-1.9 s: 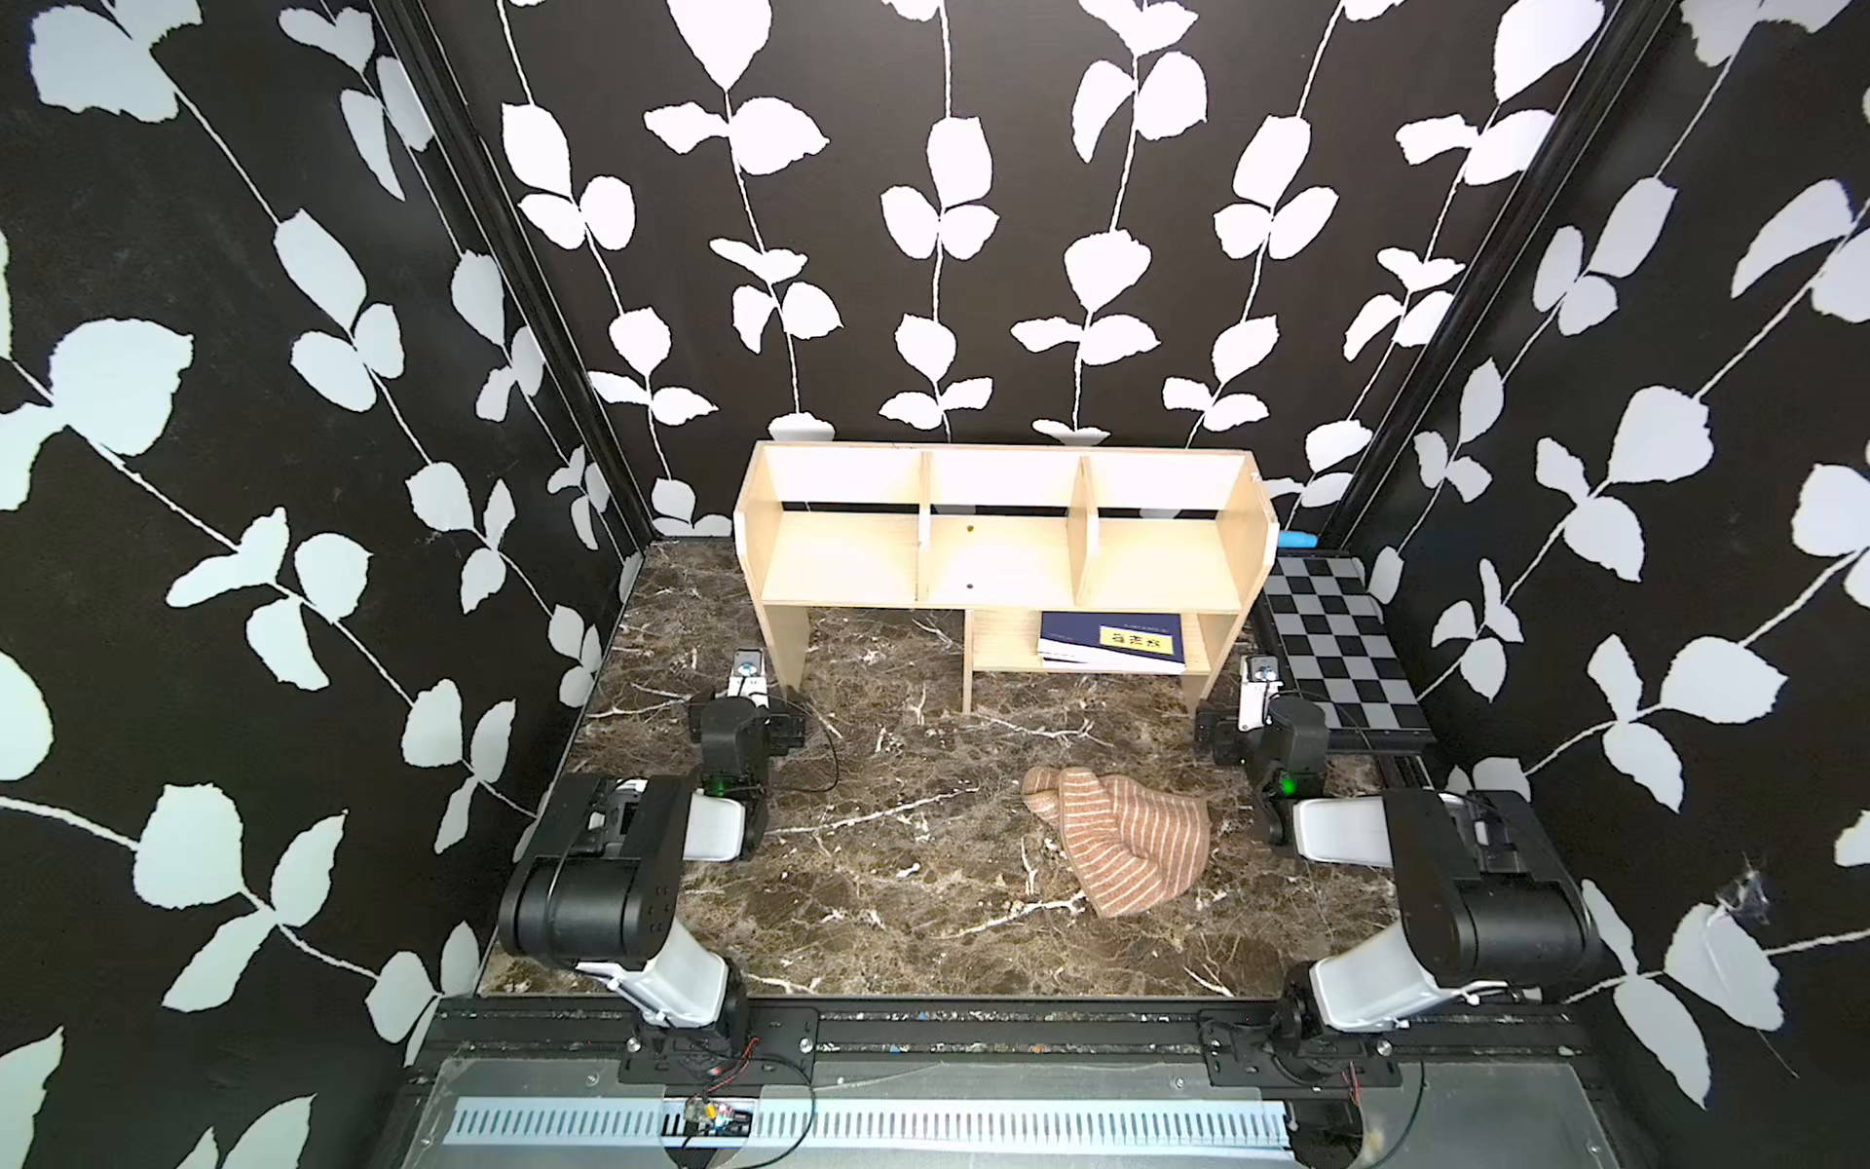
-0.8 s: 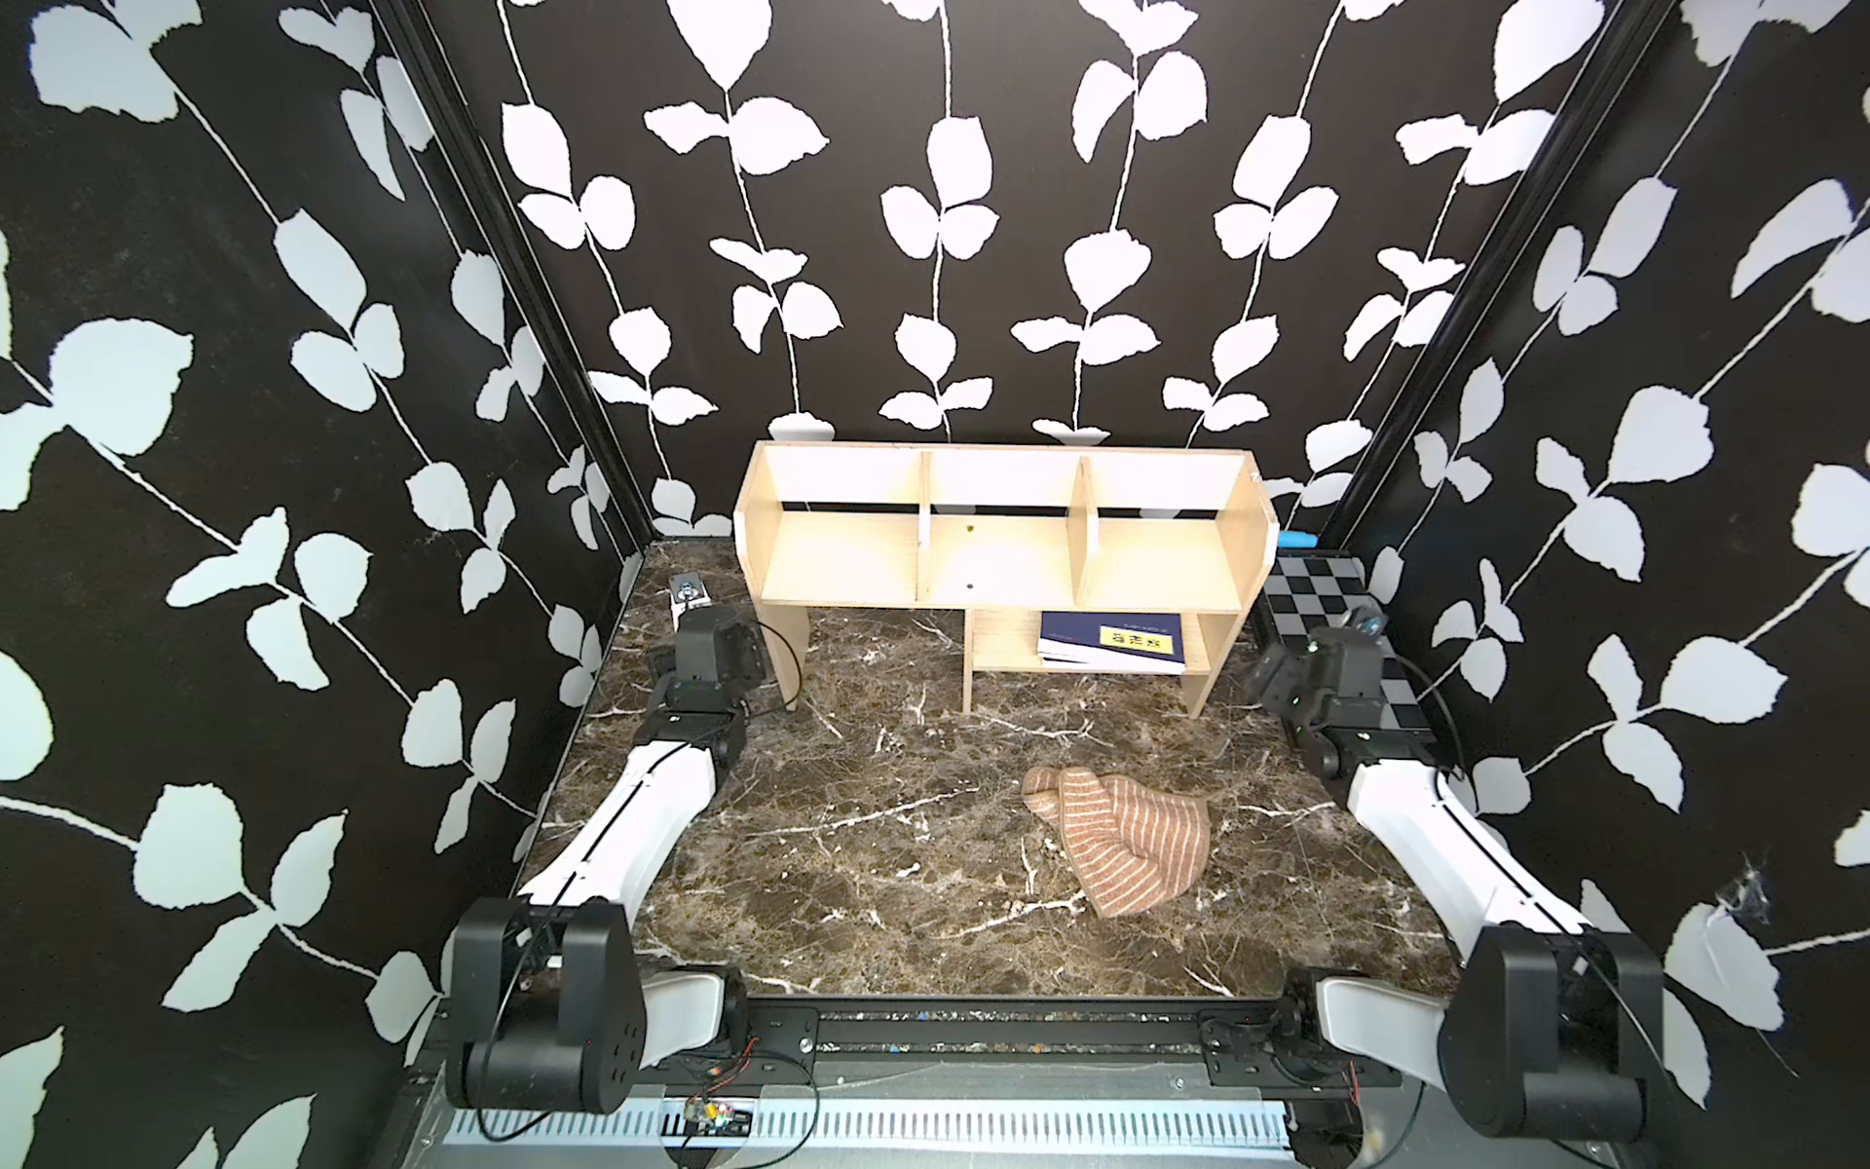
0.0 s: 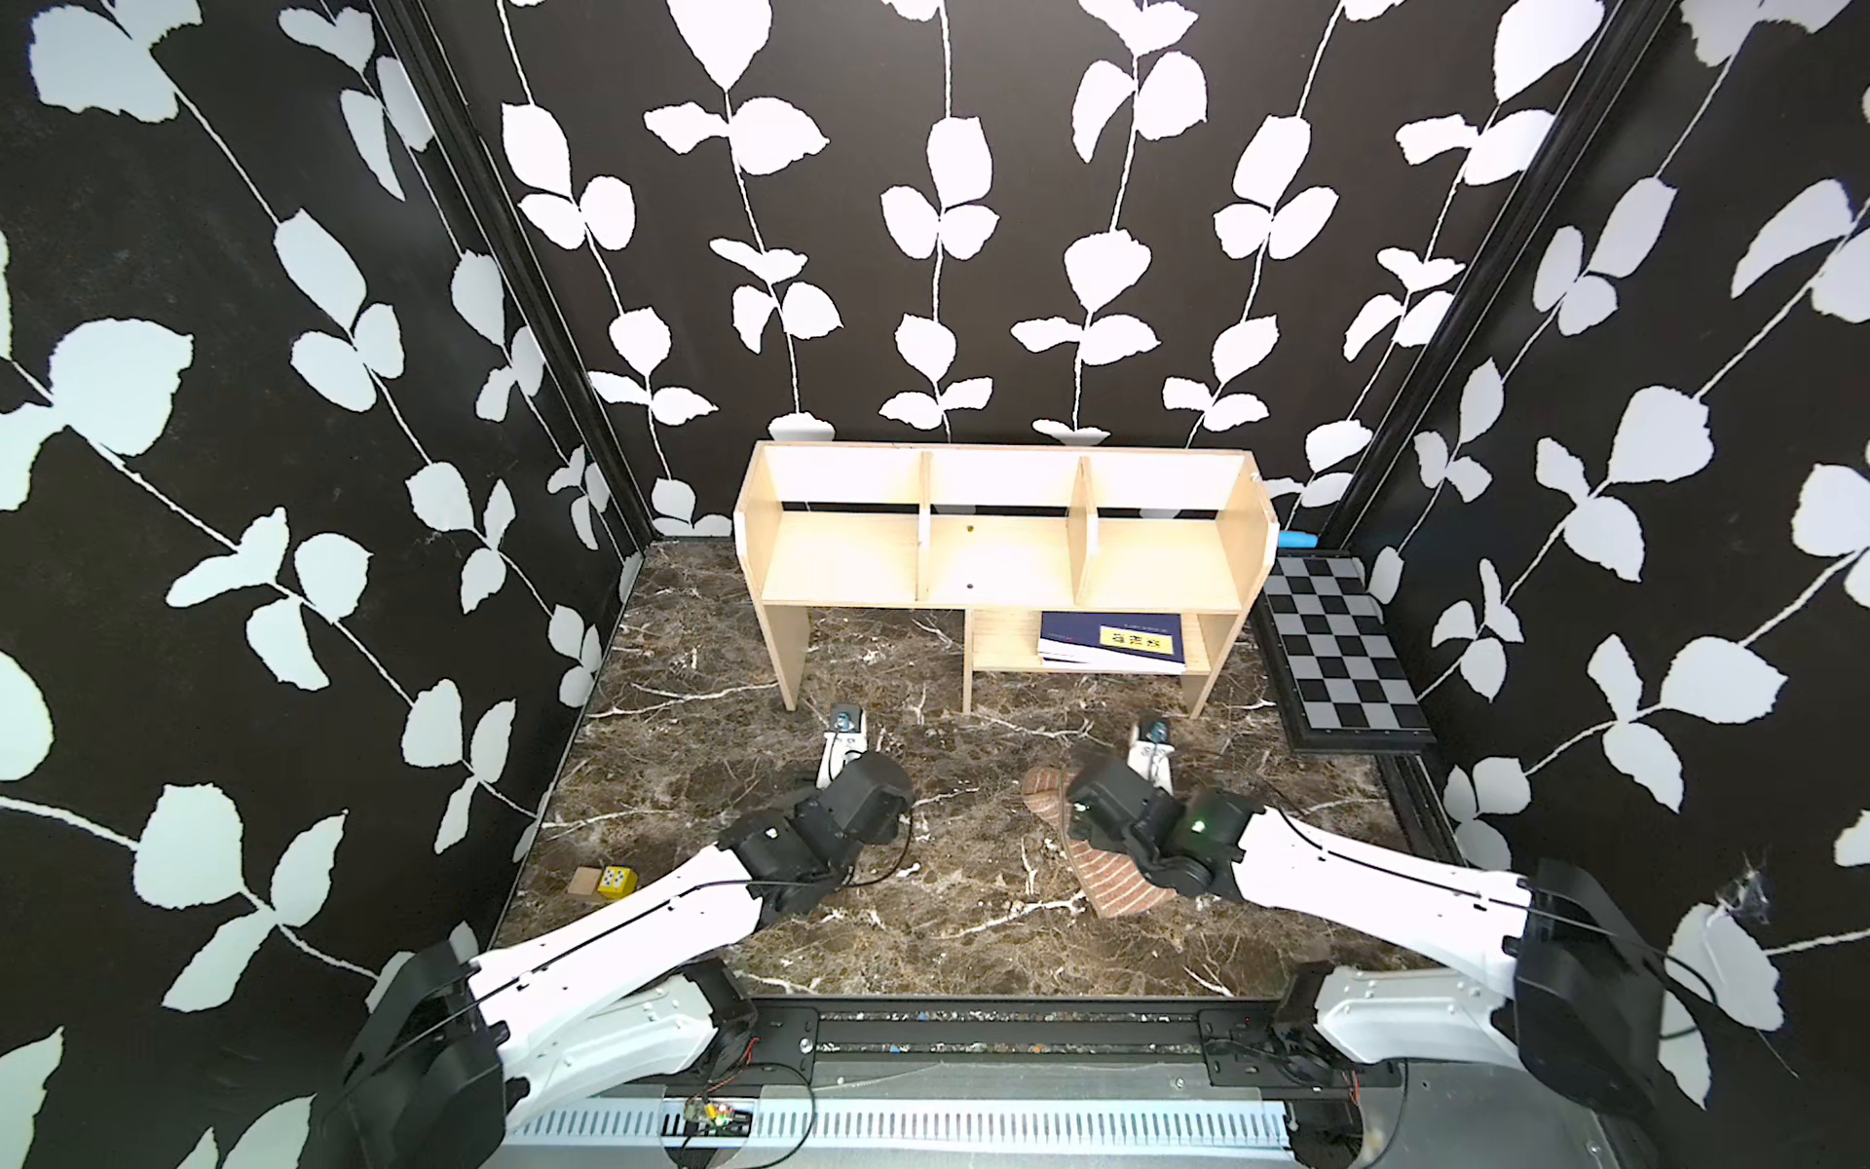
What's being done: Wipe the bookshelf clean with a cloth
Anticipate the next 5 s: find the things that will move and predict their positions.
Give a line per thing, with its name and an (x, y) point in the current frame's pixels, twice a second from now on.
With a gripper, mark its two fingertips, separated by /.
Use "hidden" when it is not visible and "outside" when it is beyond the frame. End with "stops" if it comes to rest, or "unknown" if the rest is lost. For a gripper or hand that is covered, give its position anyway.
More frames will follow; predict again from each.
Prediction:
striped brown cloth: (1122, 836) (1116, 839) (1083, 810) (1054, 786) (1036, 761) (1023, 726) (1048, 709) (1100, 701) (1045, 691) (1074, 702) (1147, 694)
robot's left gripper: (827, 775)/(881, 776) (848, 773)/(902, 774) (779, 709)/(850, 699) (683, 557)/(767, 539) (731, 575)/(783, 569) (755, 567)/(765, 566) stops
robot's right gripper: (1089, 794)/(1165, 808) (1084, 828)/(1134, 838) (1080, 809)/(1083, 809) (1063, 789)/(1066, 789) (1043, 787)/(1046, 787) (1047, 745)/(1049, 745) (1029, 710)/(1032, 709) (1120, 701)/(1122, 701) (1026, 682)/(1029, 682) (1062, 707)/(1064, 707) (1165, 693)/(1168, 694)

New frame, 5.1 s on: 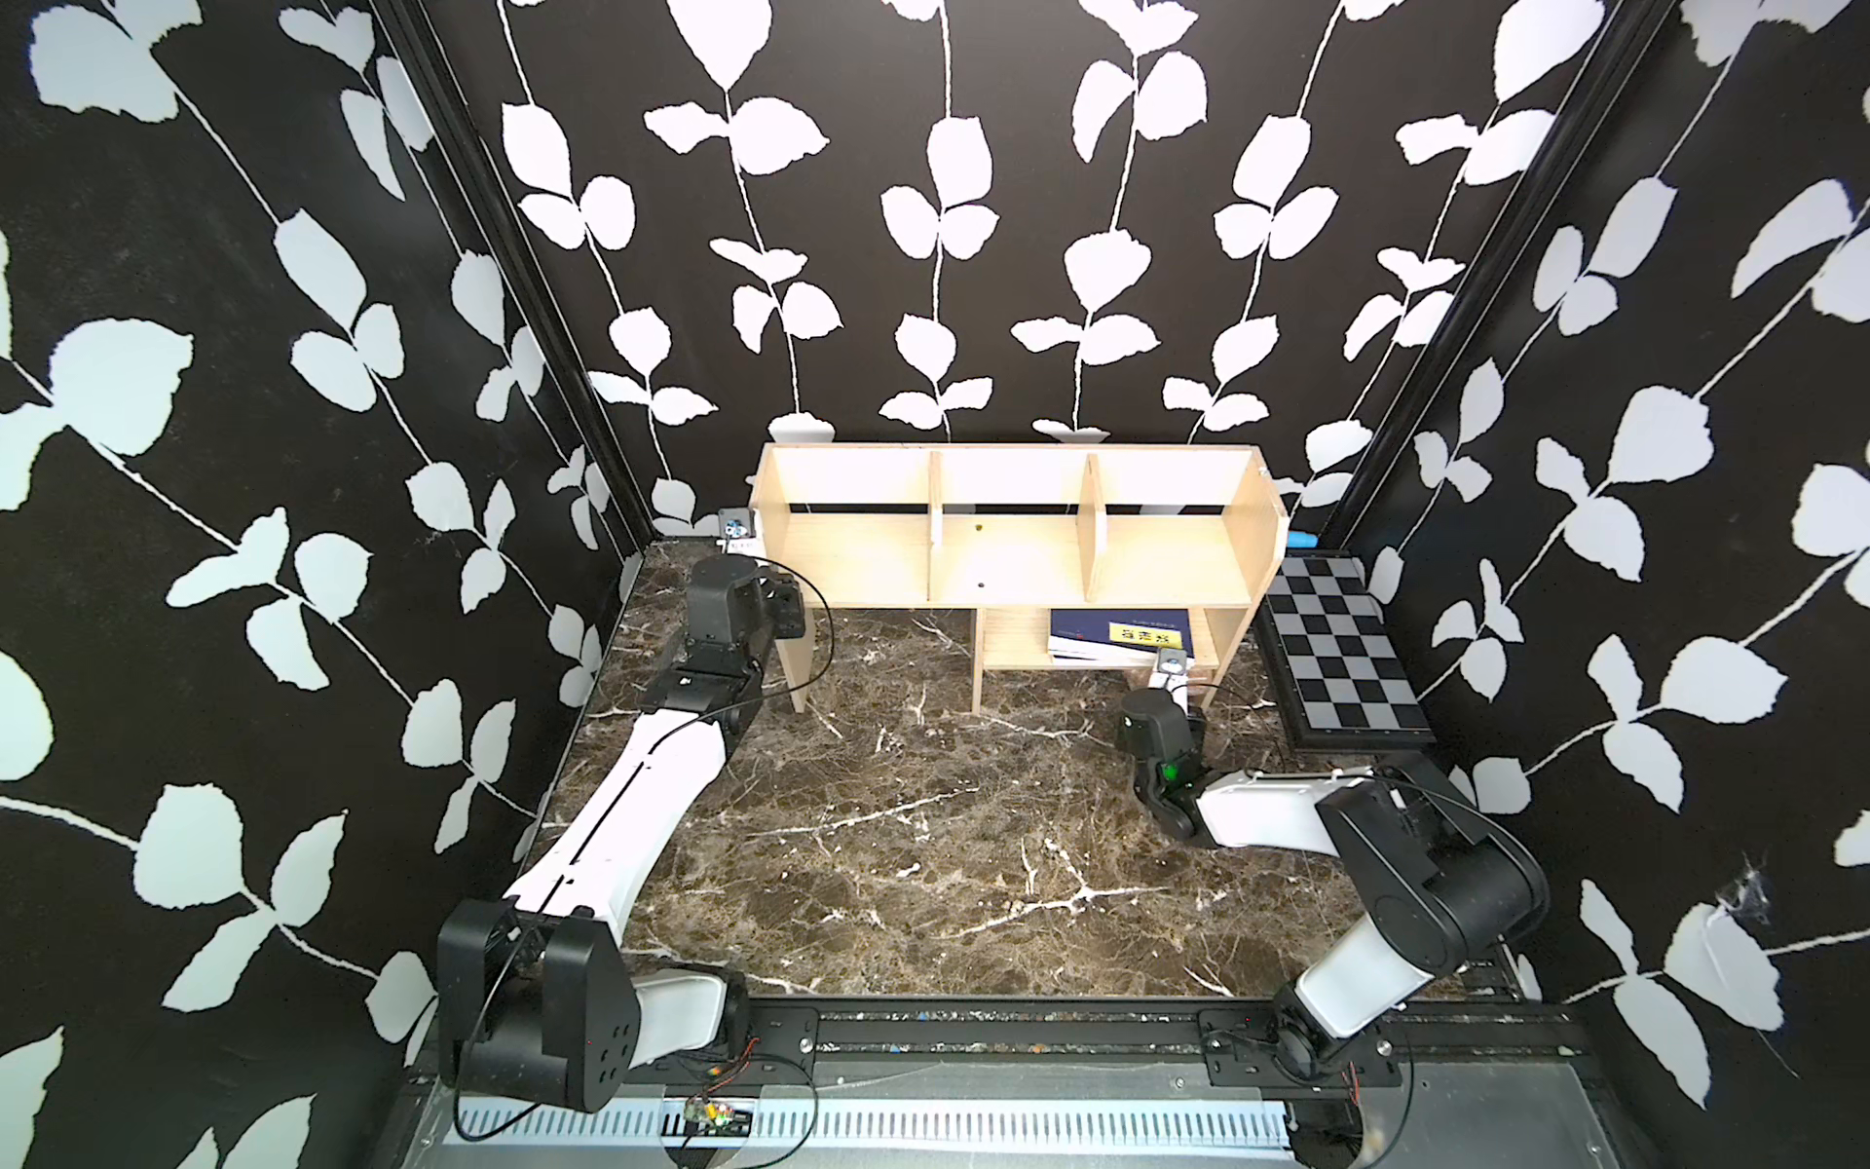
striped brown cloth: (1157, 693) (1055, 710) (1027, 718) (1128, 701) (1106, 704) (962, 672) (947, 694) (954, 736) stops
robot's left gripper: (760, 570)/(769, 570) (760, 570)/(769, 570) (760, 570)/(769, 570) (757, 571)/(766, 570) (757, 571)/(766, 570) (757, 571)/(766, 571) (757, 571)/(766, 571) (750, 574)/(767, 571) (720, 593)/(768, 580) (698, 637)/(753, 618) (871, 735)/(928, 733)
robot's right gripper: (1157, 695)/(1160, 695) (1034, 677)/(1037, 677) (1017, 709)/(1020, 708) (1164, 691)/(1167, 691) (1093, 712)/(1096, 712) (946, 677)/(949, 676) (935, 687)/(943, 684) (991, 693)/(1049, 666) (1194, 538)/(1282, 543) (1249, 571)/(1260, 573) (1245, 575)/(1253, 576)

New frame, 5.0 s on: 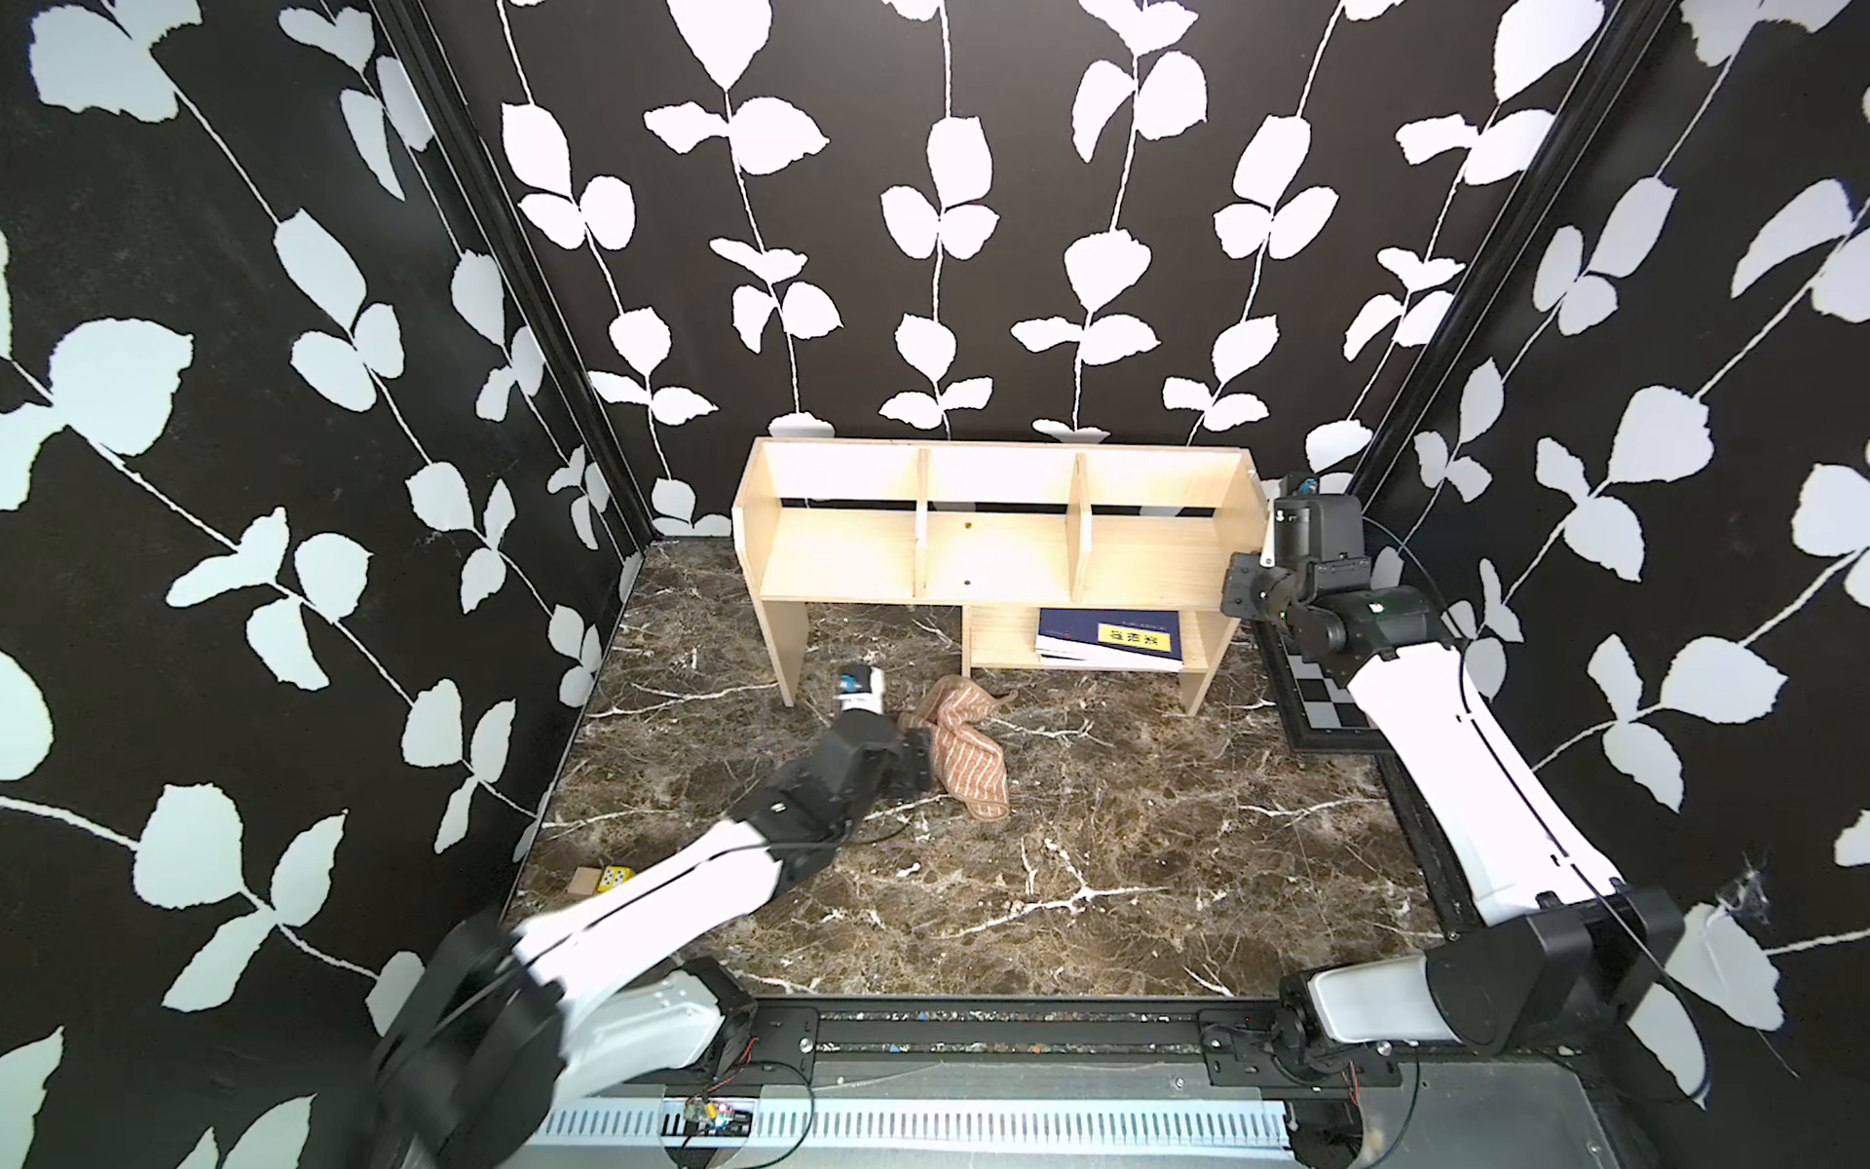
striped brown cloth: (955, 745) (958, 742) (919, 675) (931, 641) (931, 635) (946, 639) (935, 642) (835, 637) (815, 631) (784, 660) (842, 677)
robot's left gripper: (871, 735)/(928, 733) (957, 743)/(958, 742) (899, 647)/(900, 647) (958, 601)/(959, 600) (964, 662)/(965, 662) (967, 602)/(968, 602) (937, 639)/(938, 639) (840, 606)/(841, 606) (775, 577)/(776, 576) (756, 617)/(757, 617) (853, 647)/(854, 647)

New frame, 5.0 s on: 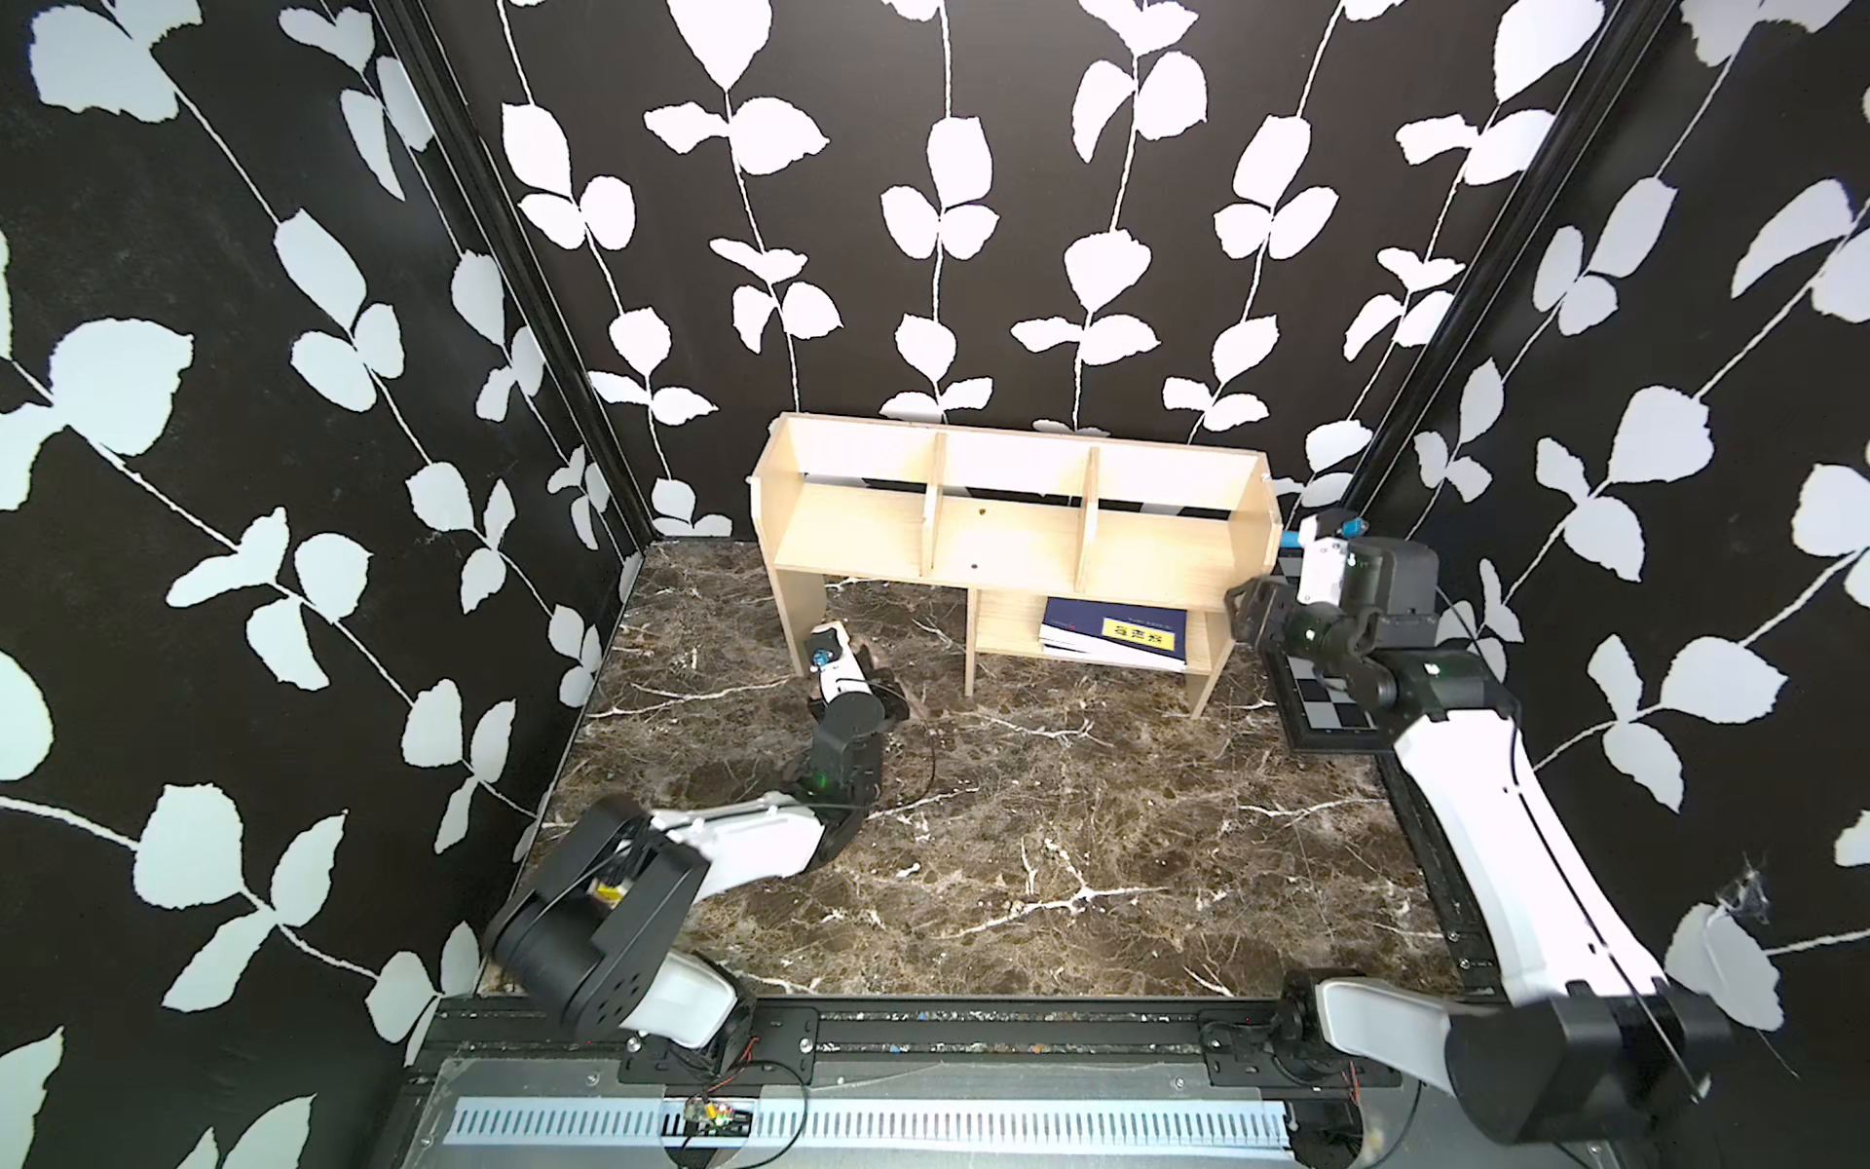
striped brown cloth: (847, 678) (912, 736) (906, 734) (890, 738) (890, 736) (857, 701) (820, 649) (801, 649) (850, 646) (902, 651) (912, 640)
robot's left gripper: (859, 649)/(860, 648) (893, 722)/(915, 719) (845, 718)/(900, 713) (709, 650)/(783, 624) (731, 567)/(789, 545) (768, 515)/(770, 515) (746, 564)/(754, 563) stops
robot's right gripper: (1226, 597)/(1278, 608) (1064, 761)/(1138, 745) (932, 763)/(995, 750) (873, 727)/(910, 718) (912, 743)/(913, 742) (870, 682)/(871, 682) (827, 626)/(828, 625) (770, 632)/(772, 632) (843, 632)/(845, 631) (918, 633)/(919, 632) (921, 611)/(922, 611)

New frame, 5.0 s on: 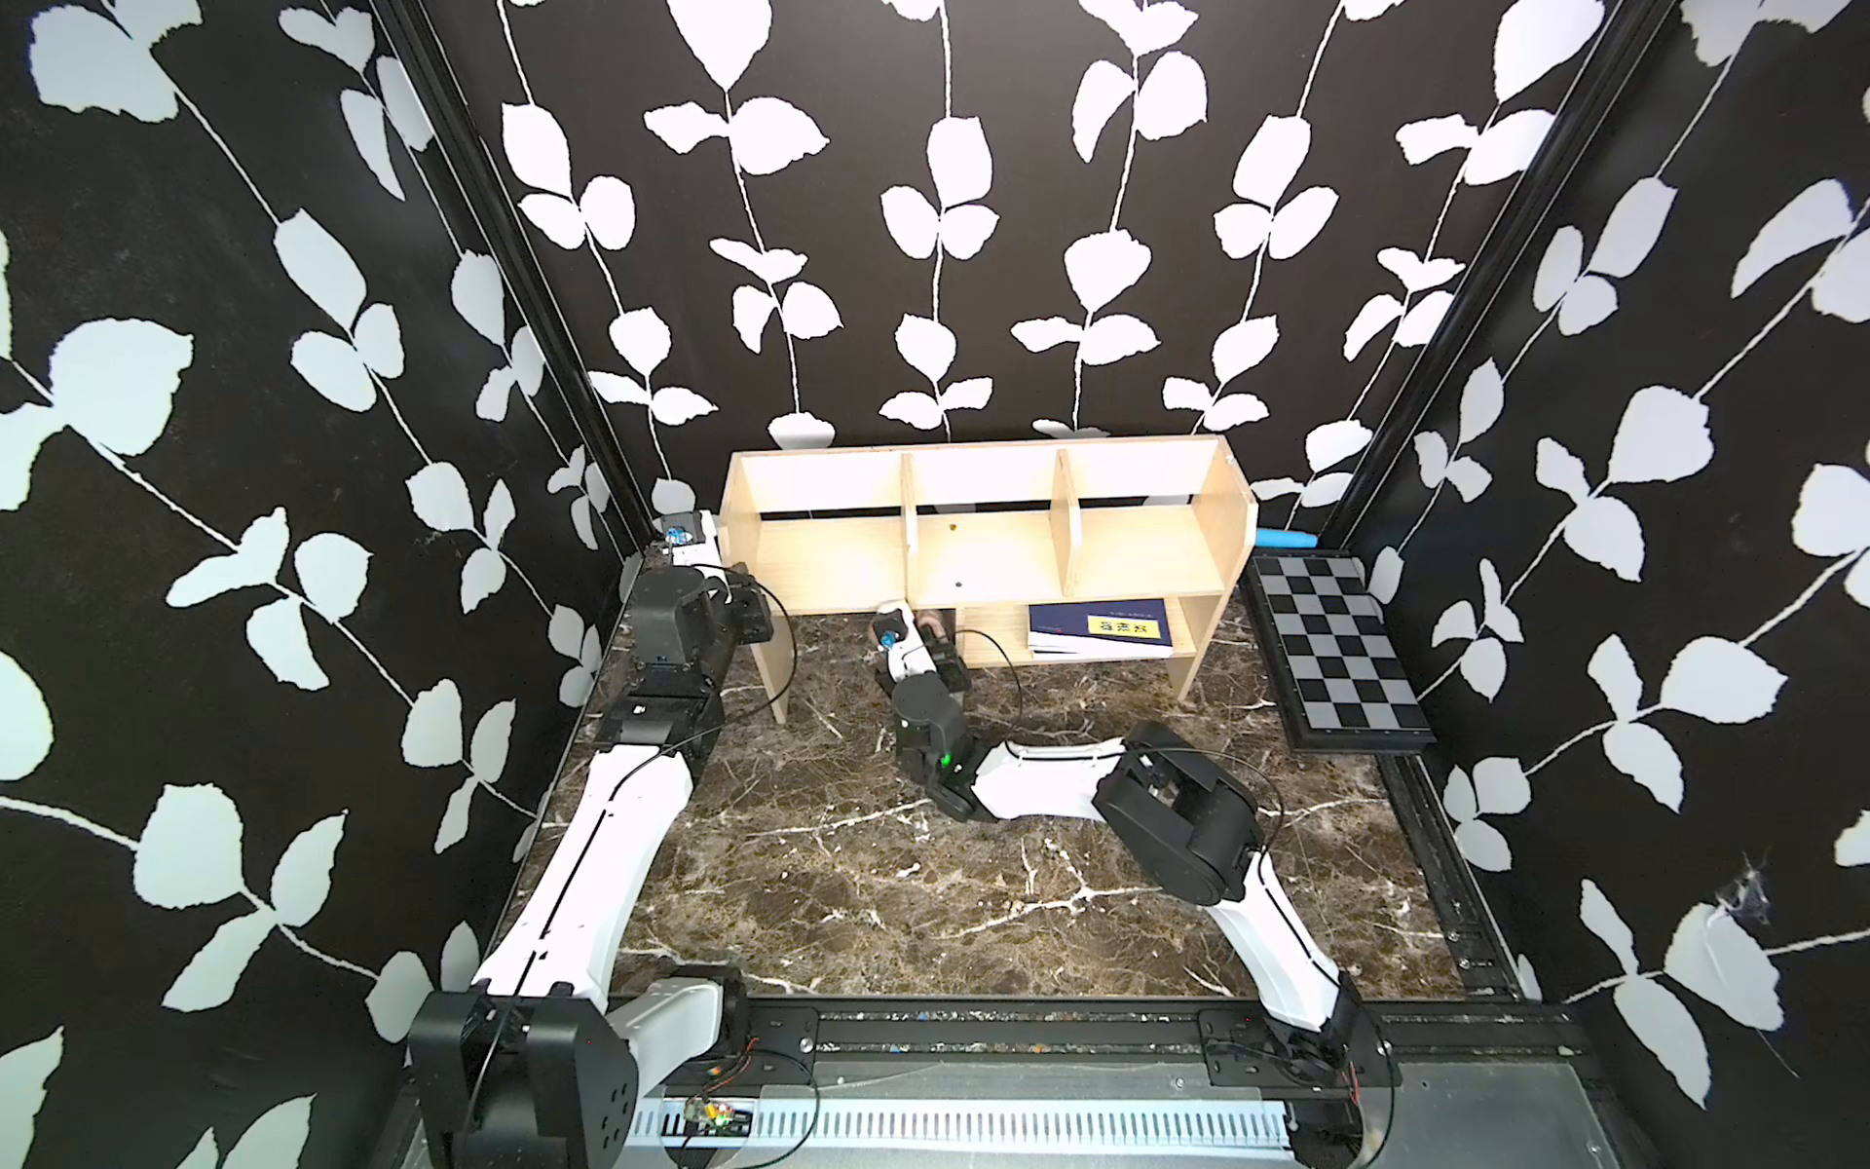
striped brown cloth: (912, 640) (917, 643) (856, 631) (817, 641) (811, 648) (890, 644) (917, 643) (920, 641) (936, 688) (979, 694) (995, 675)
robot's right gripper: (923, 617)/(924, 617) (944, 627)/(946, 626) (867, 619)/(869, 619) (769, 647)/(771, 646) (769, 665)/(771, 665) (909, 657)/(911, 656) (929, 625)/(930, 624) (934, 636)/(936, 636) (951, 666)/(952, 666) (1031, 655)/(1032, 654) (986, 627)/(988, 627)

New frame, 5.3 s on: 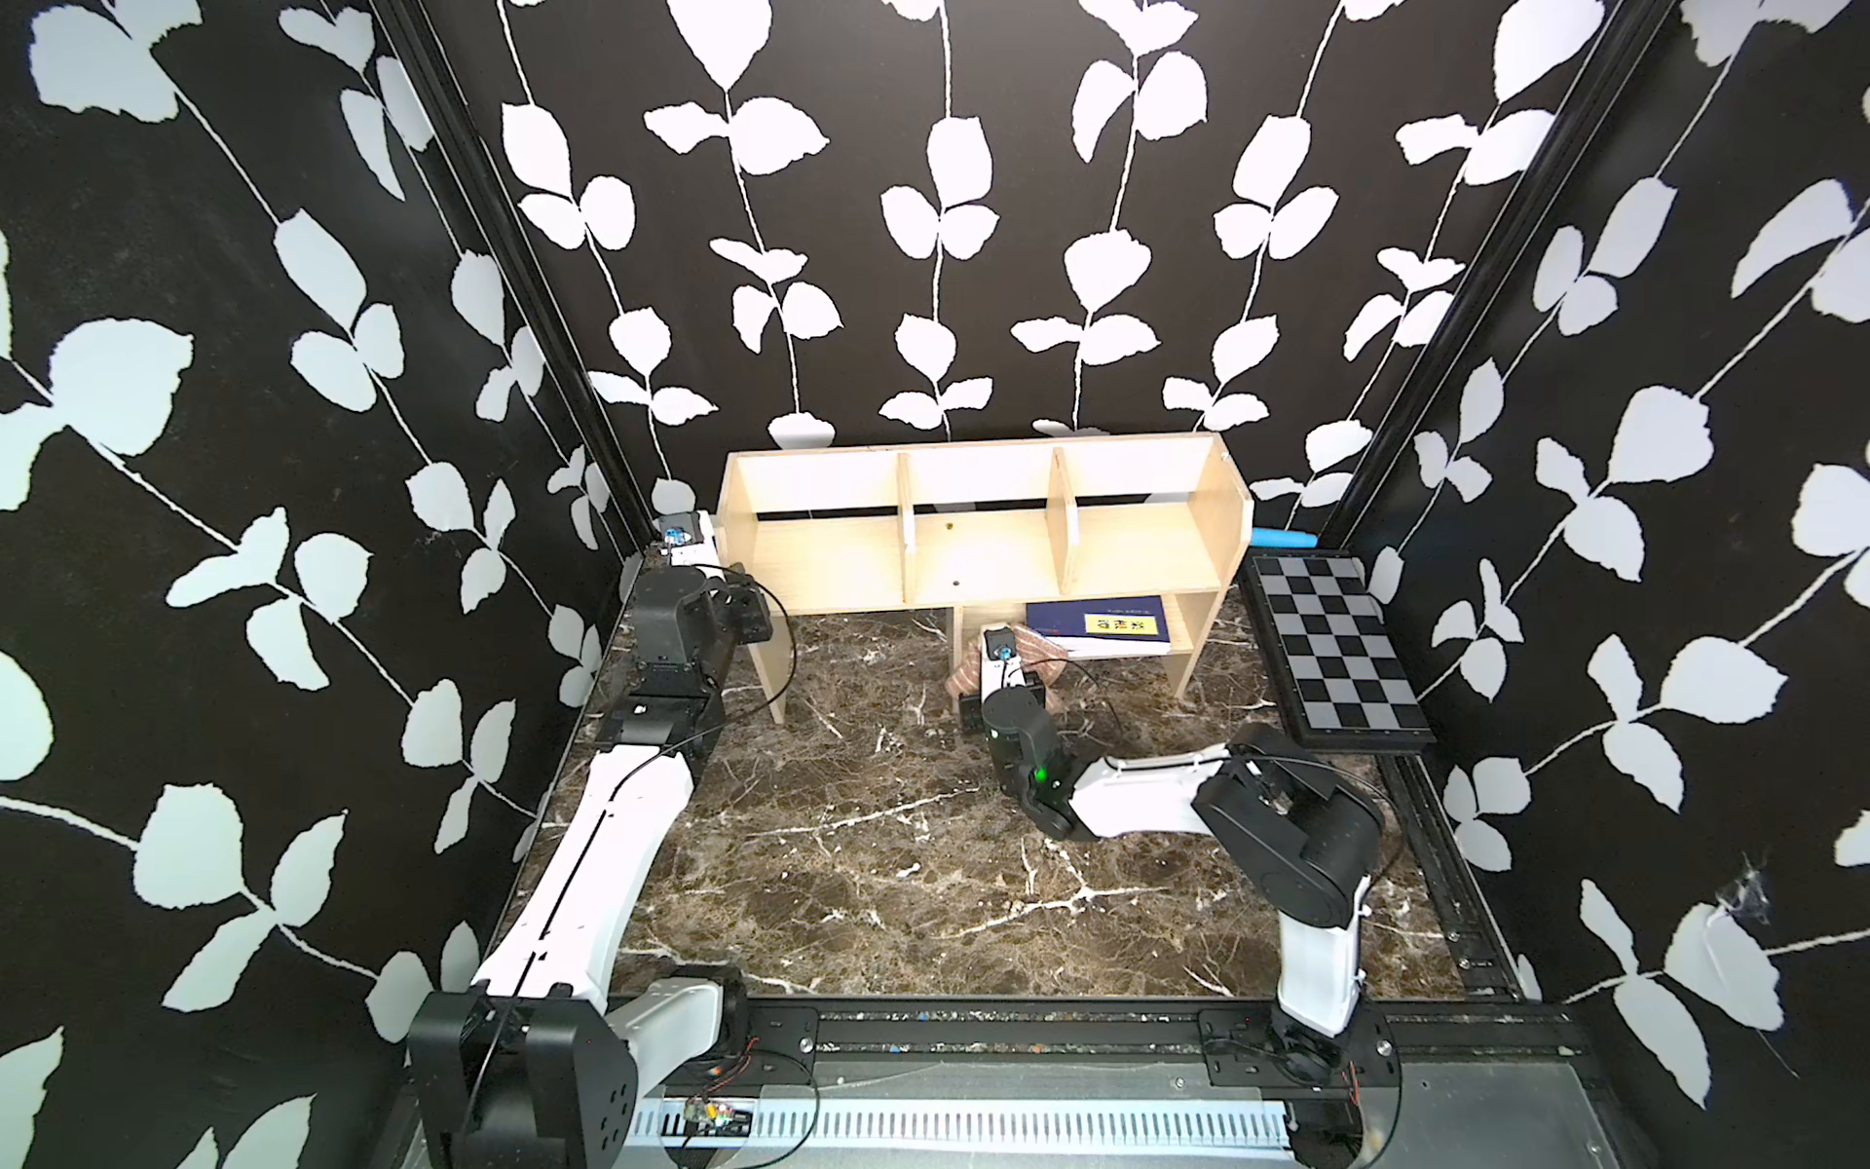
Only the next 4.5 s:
striped brown cloth: (1005, 663) (1028, 587) (1100, 548) (1132, 540) (1154, 532) (1164, 532) (1169, 534) (1173, 531) (1142, 532) (1140, 543)
robot's right gripper: (984, 657)/(985, 657) (1057, 573)/(1059, 572) (1156, 502)/(1158, 502) (1081, 555)/(1156, 562) (1128, 542)/(1204, 561) (1103, 525)/(1106, 527) (1146, 548)/(1150, 549) (1125, 530)/(1129, 531) (1127, 546)/(1131, 547) (1148, 540)/(1152, 540)

